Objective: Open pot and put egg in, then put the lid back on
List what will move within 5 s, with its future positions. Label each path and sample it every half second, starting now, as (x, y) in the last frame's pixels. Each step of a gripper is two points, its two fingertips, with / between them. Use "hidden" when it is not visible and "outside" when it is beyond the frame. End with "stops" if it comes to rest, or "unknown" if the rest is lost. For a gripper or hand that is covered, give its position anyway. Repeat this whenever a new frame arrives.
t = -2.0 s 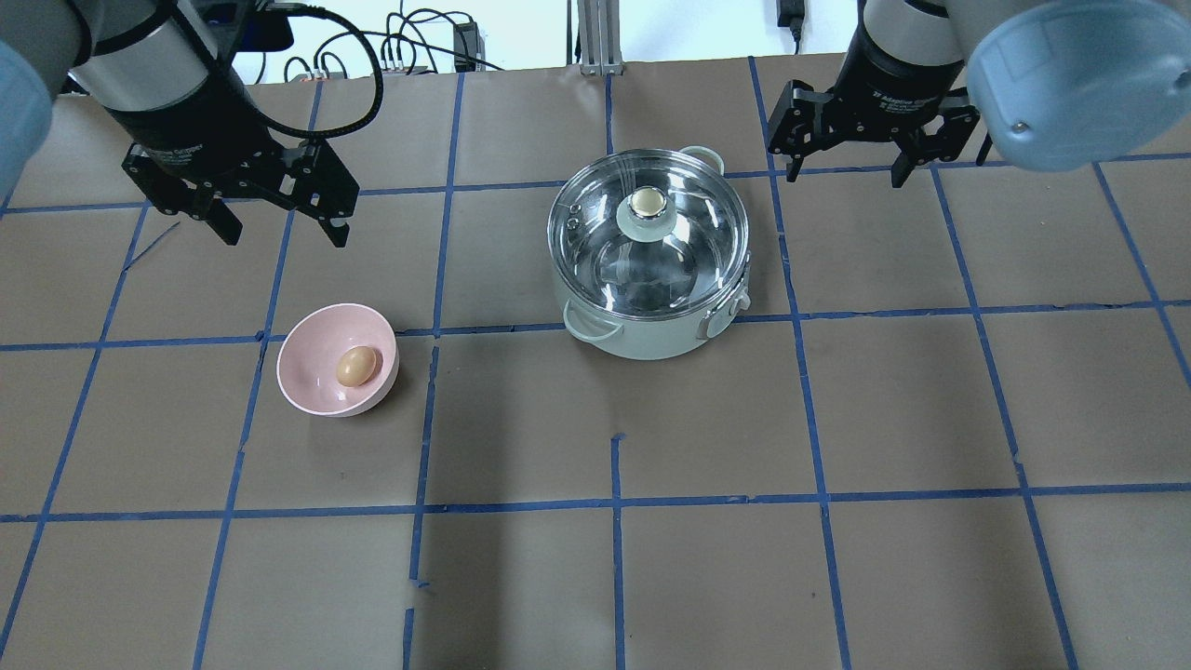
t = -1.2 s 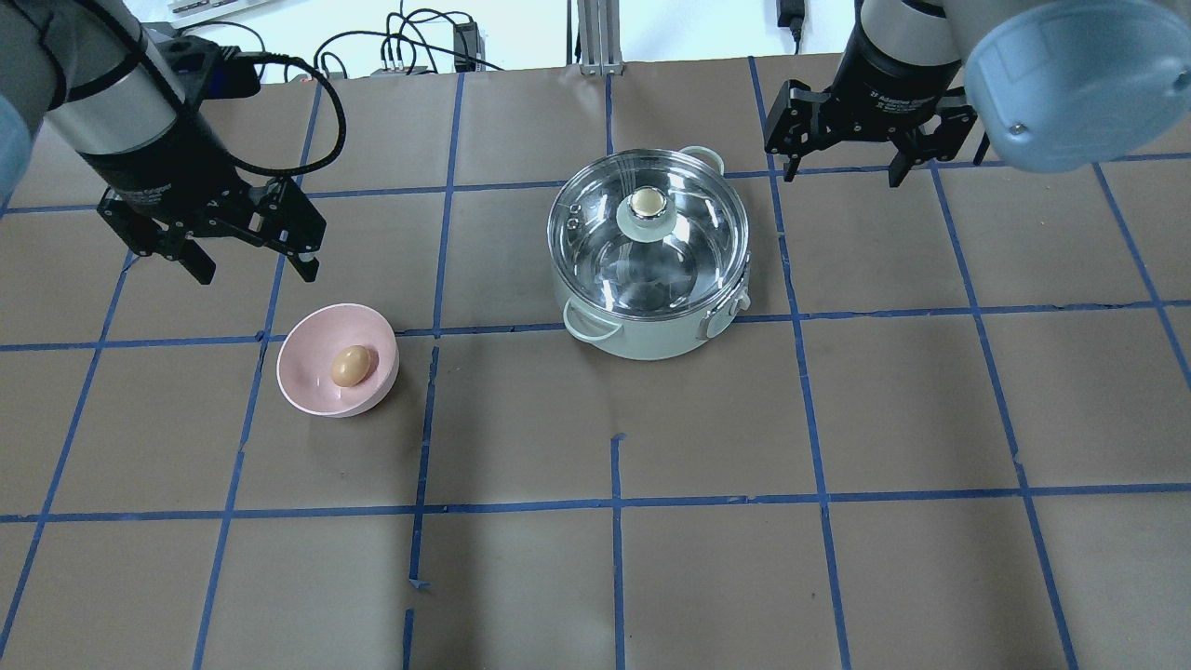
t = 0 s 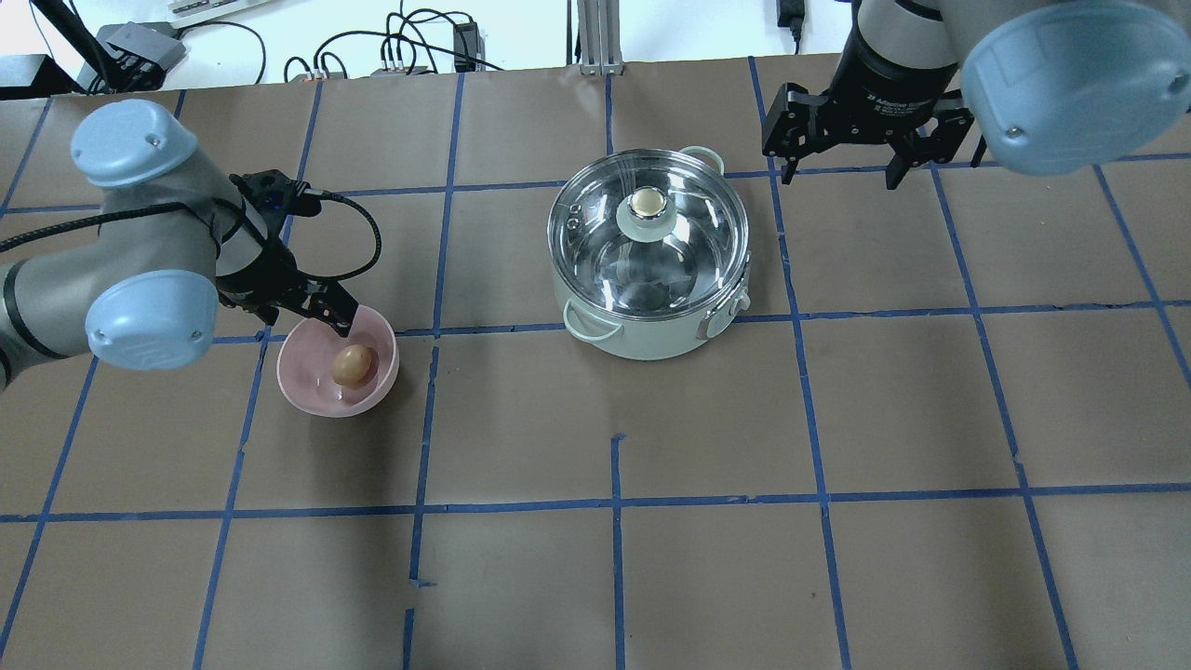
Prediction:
robot's left gripper: (278, 314)/(345, 324) (292, 336)/(359, 338) (298, 343)/(364, 346) (306, 348)/(366, 362) (310, 352)/(368, 370) (312, 348)/(370, 365) (320, 349)/(376, 366) (325, 352)/(378, 368) (328, 354)/(380, 369) (331, 355)/(381, 369) (347, 360)/(378, 369)
robot's right gripper: (789, 176)/(884, 182) (787, 180)/(882, 185) (787, 181)/(881, 187) (785, 185)/(879, 190) (785, 185)/(879, 190) (786, 185)/(880, 190) (782, 186)/(876, 193) (752, 161)/(842, 167) (644, 142)/(726, 148) (612, 183)/(685, 188) (616, 201)/(672, 203)

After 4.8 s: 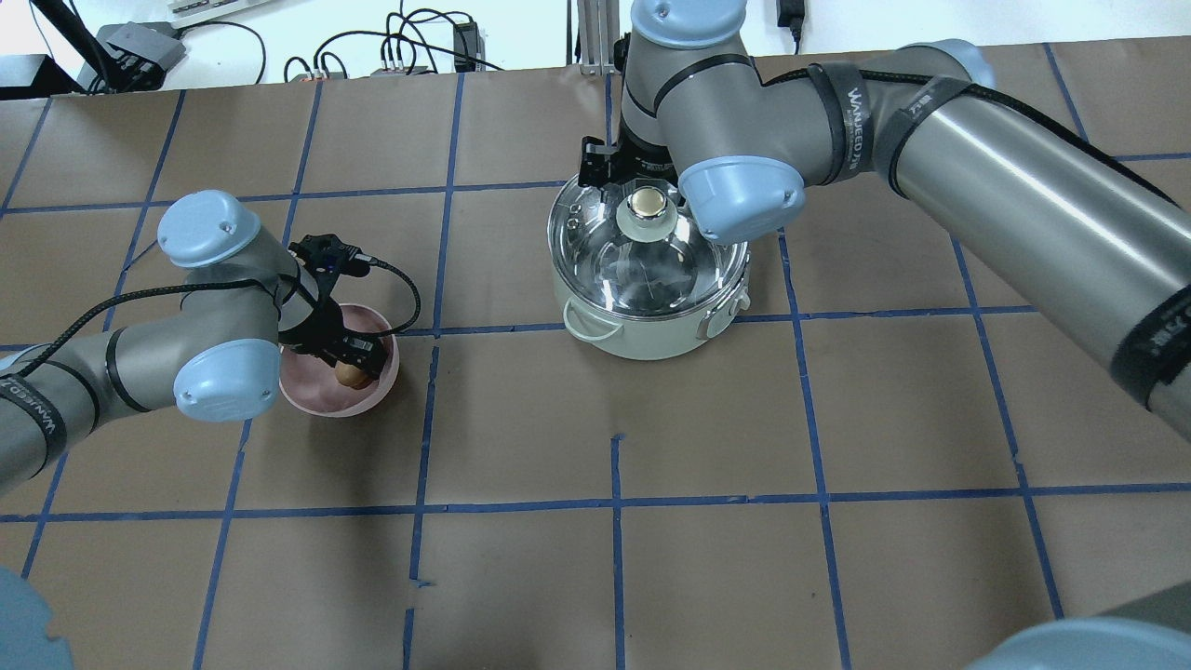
brown egg: (354, 370) (355, 372) (352, 364) (343, 341) (374, 287) (445, 244) (500, 231) (545, 225) (583, 221) (590, 229) (592, 243)
glass pot lid: (648, 233) (651, 229) (702, 210) (800, 192) (823, 206) (825, 212) (826, 212) (826, 212) (825, 212) (820, 213) (816, 213)
robot's left gripper: (339, 357)/(381, 369) (348, 362)/(376, 369) (345, 356)/(374, 364) (335, 334)/(366, 340) (350, 281)/(384, 285) (431, 240)/(469, 239) (500, 212)/(538, 213) (551, 204)/(588, 207) (567, 213)/(603, 213) (577, 223)/(612, 222) (568, 221)/(620, 221)
robot's right gripper: (609, 194)/(679, 198) (627, 205)/(667, 206) (660, 173)/(703, 174) (782, 147)/(833, 148) (797, 169)/(848, 171) (801, 172)/(851, 173) (801, 173)/(851, 174) (804, 173)/(855, 174) (799, 170)/(849, 171) stops

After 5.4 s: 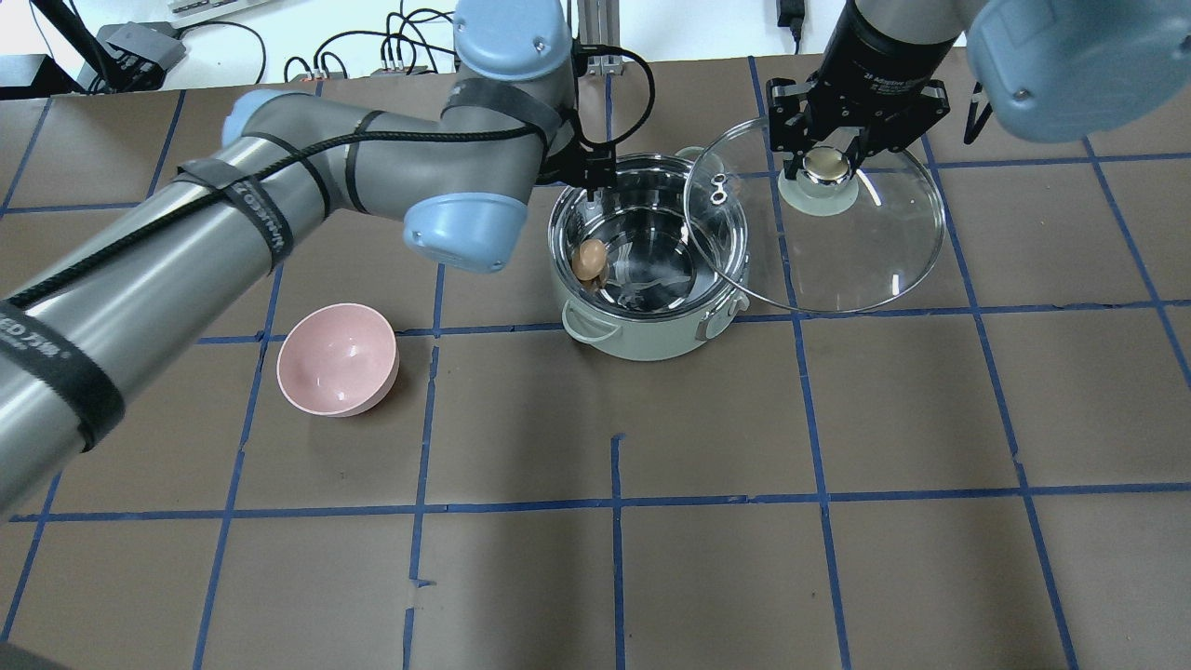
glass pot lid: (813, 212) (762, 201) (710, 213) (658, 225) (636, 231) (642, 231) stops
robot's left gripper: (522, 192)/(589, 190) (393, 198)/(474, 190) (257, 226)/(355, 221) (232, 243)/(331, 239) stops
robot's right gripper: (790, 171)/(841, 172) (731, 164)/(778, 163) (642, 178)/(683, 174) (611, 198)/(651, 193) (611, 202)/(651, 197) (621, 200)/(661, 194) (625, 199)/(664, 192) (623, 192)/(663, 185) (621, 187)/(671, 179) (695, 139)/(756, 135) (784, 121)/(877, 123)

